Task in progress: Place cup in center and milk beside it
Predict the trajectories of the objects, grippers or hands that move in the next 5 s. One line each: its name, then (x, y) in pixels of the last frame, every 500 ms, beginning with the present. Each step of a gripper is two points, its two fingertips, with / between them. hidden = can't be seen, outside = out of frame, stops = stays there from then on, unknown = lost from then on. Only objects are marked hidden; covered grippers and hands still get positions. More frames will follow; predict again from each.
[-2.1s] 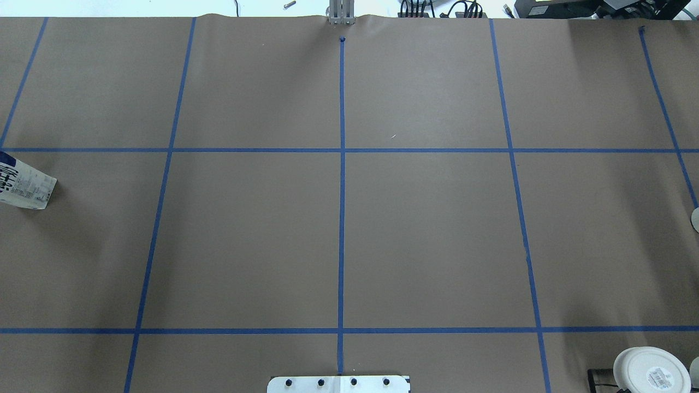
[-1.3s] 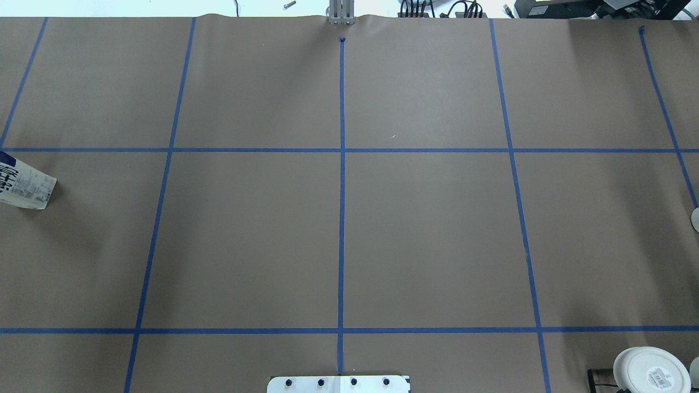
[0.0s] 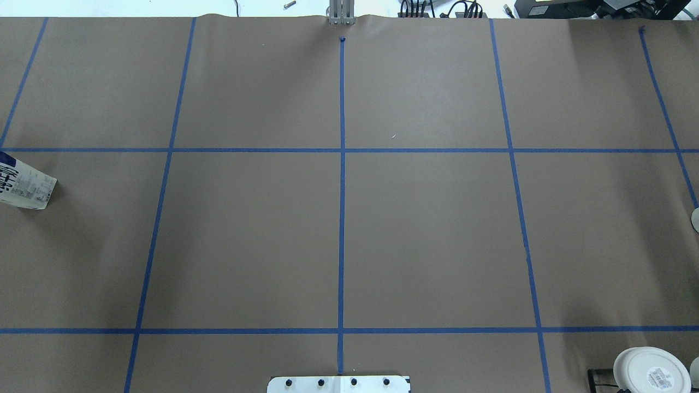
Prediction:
white mug: (696, 219) (696, 219) (696, 219) (695, 218) (681, 192) (614, 143) (461, 133) (384, 175) (359, 210) (361, 219) (365, 215)
right gripper: outside outside outside outside outside (635, 132)/(642, 129) (477, 122)/(484, 118) (387, 162)/(394, 156) (359, 200)/(364, 192) (361, 209)/(367, 201) (347, 186)/(406, 183)

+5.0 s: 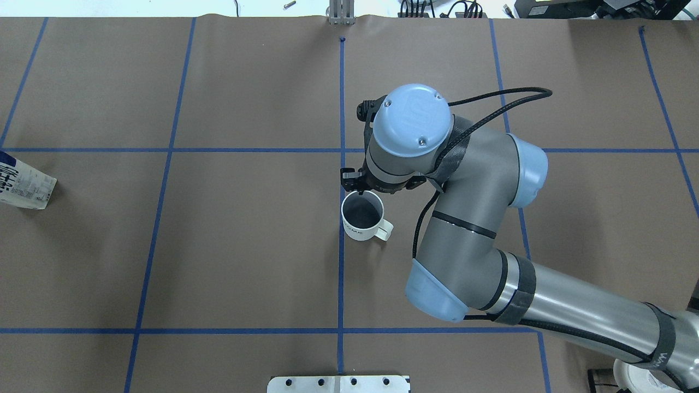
blue and white milk carton: (23, 182) (23, 182) (23, 182) (23, 182) (23, 182) (23, 182) (23, 182) (23, 182) (26, 179) (35, 167) (96, 154)
right gripper: (347, 186)/(406, 183) (407, 121)/(460, 121) (549, 61)/(597, 53) outside outside outside outside outside outside outside outside

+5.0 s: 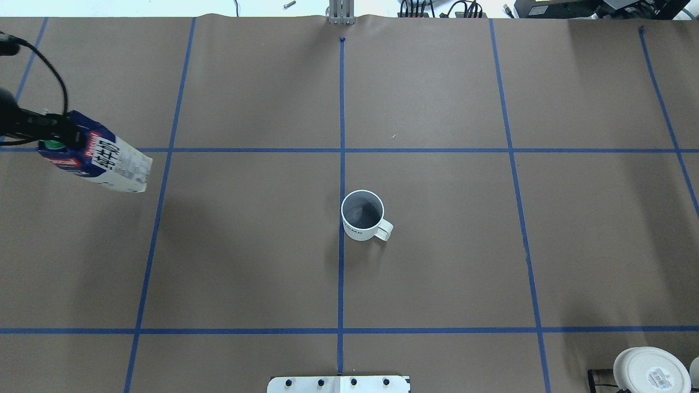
blue and white milk carton: (96, 154) (202, 186) (303, 218) (315, 223) stops
left gripper: (84, 138)/(55, 135) (204, 168)/(172, 167) (319, 197)/(285, 197) (330, 204)/(298, 204) (337, 199)/(295, 198) (342, 191)/(282, 190) outside outside outside outside outside

